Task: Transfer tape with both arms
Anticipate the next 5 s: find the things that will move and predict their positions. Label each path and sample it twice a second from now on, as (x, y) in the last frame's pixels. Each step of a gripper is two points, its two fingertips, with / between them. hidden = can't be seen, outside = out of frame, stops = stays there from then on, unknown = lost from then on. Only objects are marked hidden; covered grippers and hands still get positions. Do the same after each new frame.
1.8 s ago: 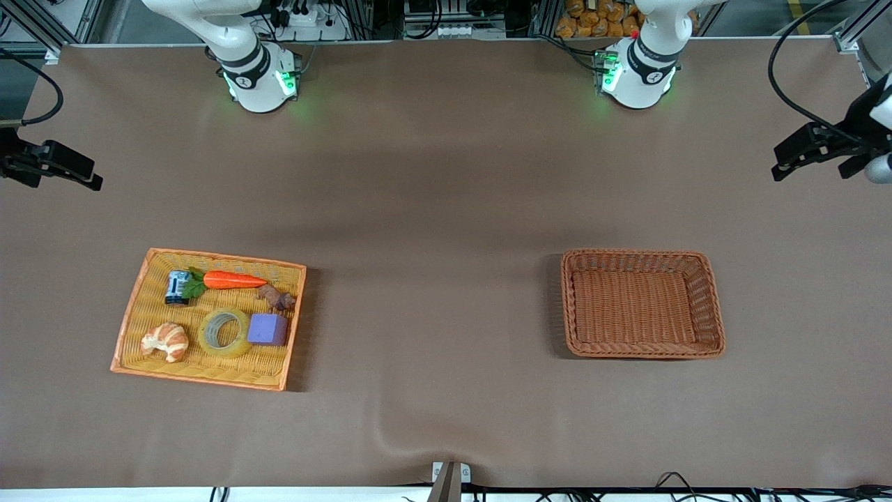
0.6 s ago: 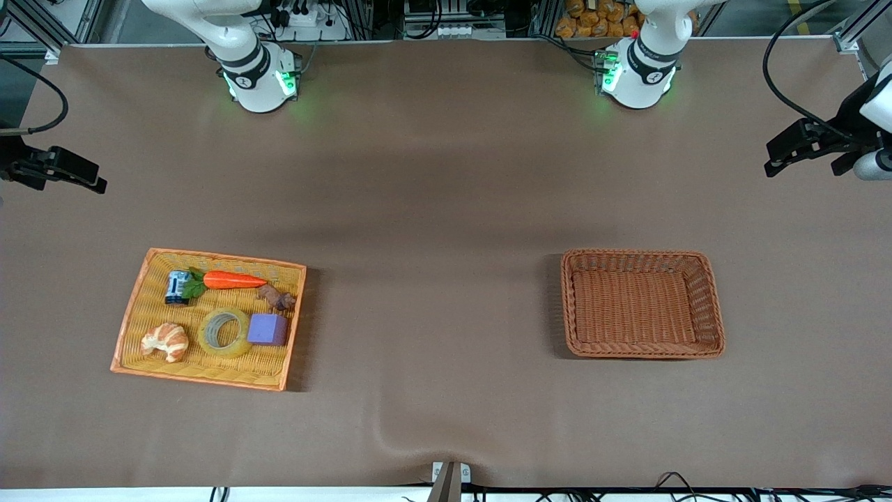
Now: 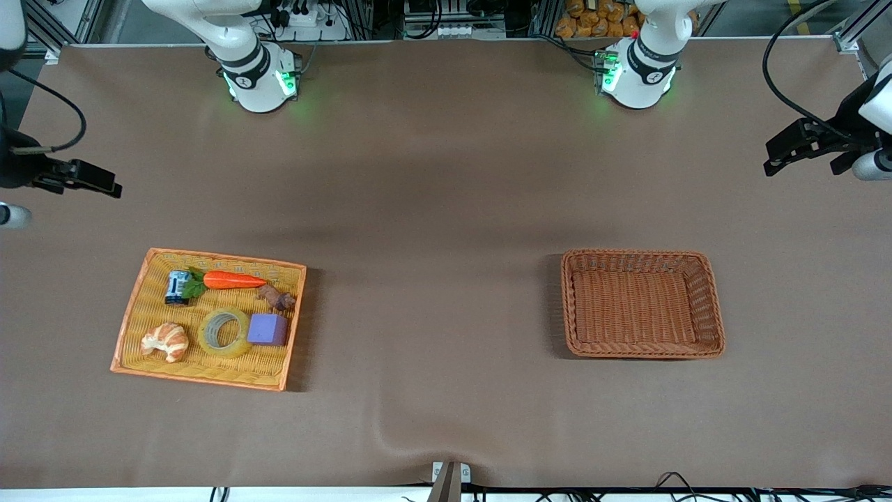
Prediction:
yellow tape roll: (224, 333) (224, 333) (224, 333) (224, 333) (224, 333) (224, 333) (224, 333) (225, 333) (227, 331) (224, 328) (205, 317)
robot's right gripper: (66, 189)/(118, 192) (108, 207)/(153, 212) (141, 249)/(180, 254) (163, 277)/(200, 282) (176, 305)/(212, 310) (188, 321)/(224, 325) (195, 322)/(229, 328) (210, 325)/(219, 327) (210, 325)/(218, 327) (209, 325)/(217, 327) (182, 316)/(191, 317)

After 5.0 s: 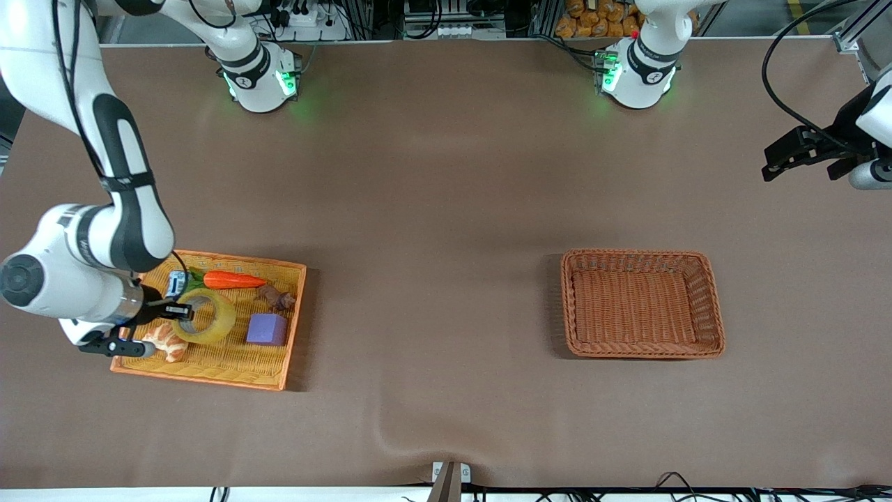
yellow tape roll: (203, 317) (205, 290) (271, 289) (360, 299) (424, 295) (449, 290) stops
robot's left gripper: (767, 177)/(828, 174) (768, 177)/(828, 174) (768, 177)/(828, 174) (768, 177)/(828, 175) (767, 178)/(827, 176) (767, 179)/(827, 176) (767, 178)/(828, 176) (768, 178)/(828, 176) (717, 193)/(769, 195) (619, 217)/(668, 214) (526, 244)/(570, 233)
robot's right gripper: (180, 314)/(189, 315) (176, 282)/(185, 283) (251, 278)/(260, 282) (343, 290)/(351, 295) (411, 286)/(419, 291) (431, 280)/(442, 288) (408, 288)/(435, 310) (373, 291)/(402, 316) (273, 287)/(315, 299) (152, 260)/(203, 259) (110, 226)/(165, 219)

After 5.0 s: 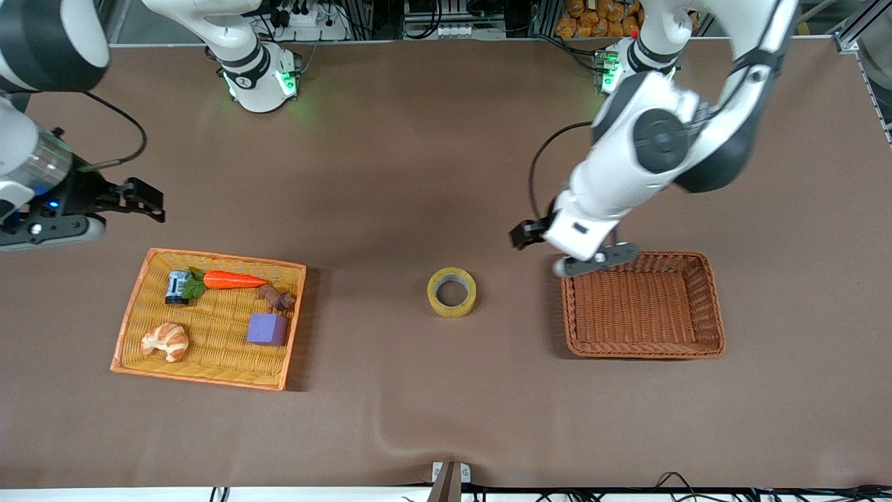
yellow tape roll: (452, 291) (452, 291) (452, 291) (452, 291) (450, 291) (448, 290) (455, 303) (517, 314) (581, 310) (617, 303) (619, 306)
robot's left gripper: (519, 245)/(562, 235) (456, 281)/(493, 267) (456, 310)/(490, 297) (452, 305)/(488, 297) (455, 305)/(487, 299) (455, 299)/(476, 296) (463, 300)/(472, 298) (524, 320)/(533, 318) (599, 309)/(609, 307) (633, 301)/(642, 299) (656, 299)/(683, 293)
robot's right gripper: (106, 225)/(161, 218) (83, 201)/(140, 192) (65, 190)/(126, 181) (37, 190)/(99, 186) (29, 180)/(90, 178) (34, 177)/(94, 179) (33, 174)/(93, 177) (32, 174)/(91, 177) (27, 178)/(87, 182) stops

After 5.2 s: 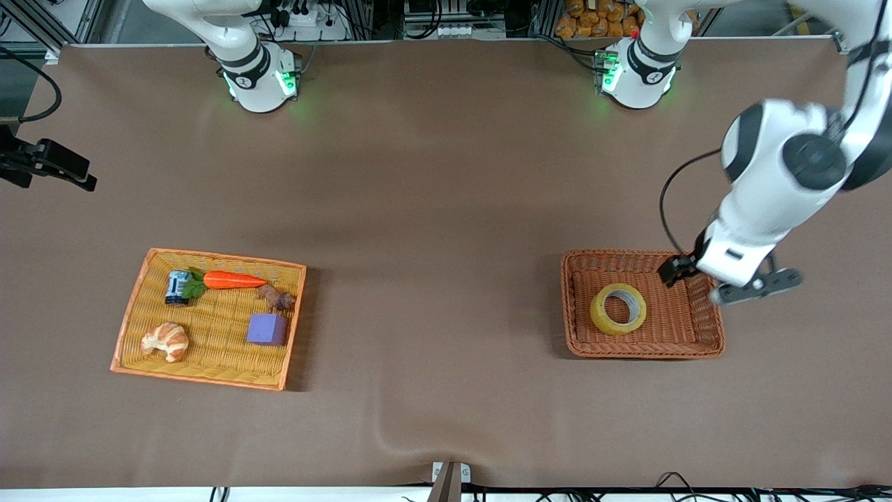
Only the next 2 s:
robot's left gripper: (670, 282)/(712, 272) (729, 235)/(784, 218) (749, 205)/(808, 190) (762, 184)/(819, 170) (751, 196)/(807, 185)

